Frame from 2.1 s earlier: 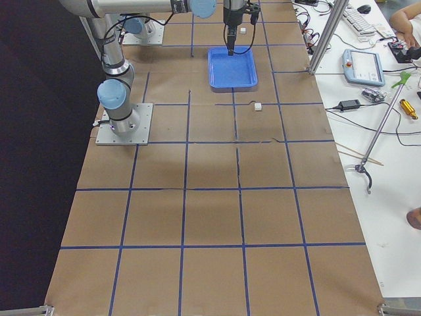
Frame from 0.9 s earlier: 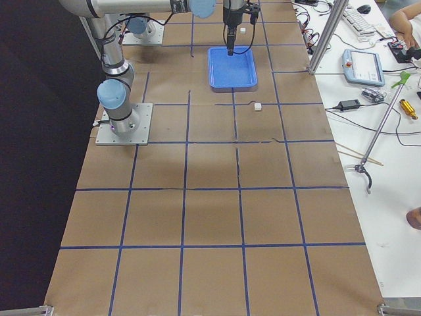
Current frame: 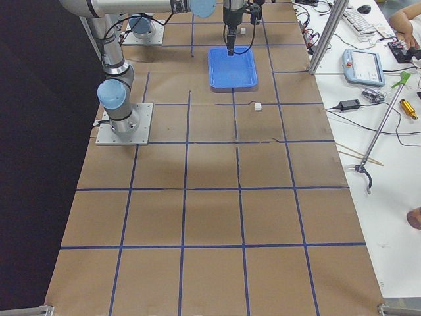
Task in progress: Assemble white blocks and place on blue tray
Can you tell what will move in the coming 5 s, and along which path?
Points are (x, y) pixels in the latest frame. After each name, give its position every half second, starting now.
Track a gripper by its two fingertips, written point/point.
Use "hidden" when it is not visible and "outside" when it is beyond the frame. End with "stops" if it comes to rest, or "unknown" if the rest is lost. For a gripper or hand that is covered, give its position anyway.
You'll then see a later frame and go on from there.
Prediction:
white block: (243, 30) (243, 30) (243, 30) hidden hidden hidden hidden hidden hidden (234, 54) (233, 56)
robot's left gripper: (255, 16)/(257, 25) (248, 25)/(248, 33) (246, 27)/(245, 35) (244, 30)/(244, 34) (244, 29)/(244, 32) (247, 30)/(247, 33) (240, 46)/(240, 49) (235, 54)/(235, 58) (236, 54)/(233, 57) (236, 54)/(231, 56) (235, 57)/(230, 58)
robot's right gripper: (232, 43)/(231, 56) (232, 43)/(231, 56) (232, 44)/(233, 57) (232, 49)/(238, 62) (235, 60)/(247, 72) (240, 70)/(257, 79) (241, 78)/(261, 83) (248, 84)/(267, 84) (252, 94)/(270, 92) (249, 103)/(265, 101) (248, 106)/(264, 105)

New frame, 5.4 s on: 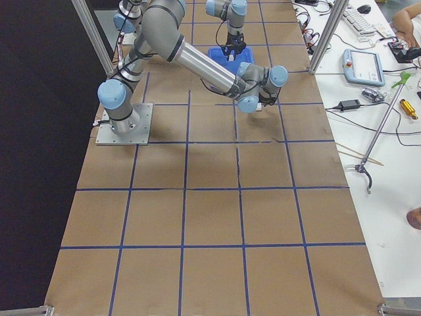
white block: (258, 107) (258, 107) (258, 107) (258, 106) (260, 104) (261, 99) (260, 90) (252, 79) (246, 74) (240, 73) (234, 71)
white block: (232, 58) (230, 60) (229, 62) (227, 63) (227, 64) (226, 65) hidden hidden hidden hidden hidden
robot's left gripper: (233, 60)/(228, 60) (232, 62)/(226, 63) (232, 64)/(227, 64) (233, 65)/(224, 65) (235, 64)/(223, 65) (238, 58)/(224, 60) (241, 36)/(227, 39) (241, 12)/(229, 18) outside/(228, 4) outside outside
robot's right gripper: (248, 106)/(263, 105) (248, 105)/(263, 104) (248, 106)/(263, 105) (252, 107)/(259, 106) (255, 106)/(261, 105) (259, 99)/(265, 98) (256, 90)/(263, 90) (247, 78)/(254, 79) (240, 73)/(246, 74) (232, 72)/(238, 72) (228, 72)/(234, 71)

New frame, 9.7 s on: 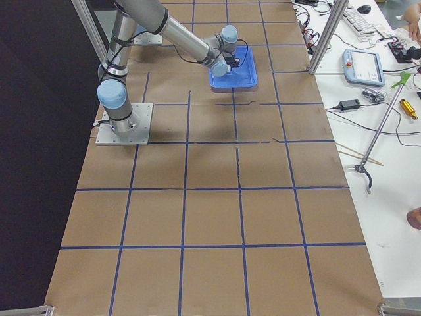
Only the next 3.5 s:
robot's right gripper: (222, 70)/(230, 70) (221, 69)/(232, 69) (220, 67)/(235, 68) (218, 63)/(233, 66) (223, 61)/(237, 69) (231, 48)/(239, 61) (231, 39)/(233, 52) (225, 37)/(225, 50)

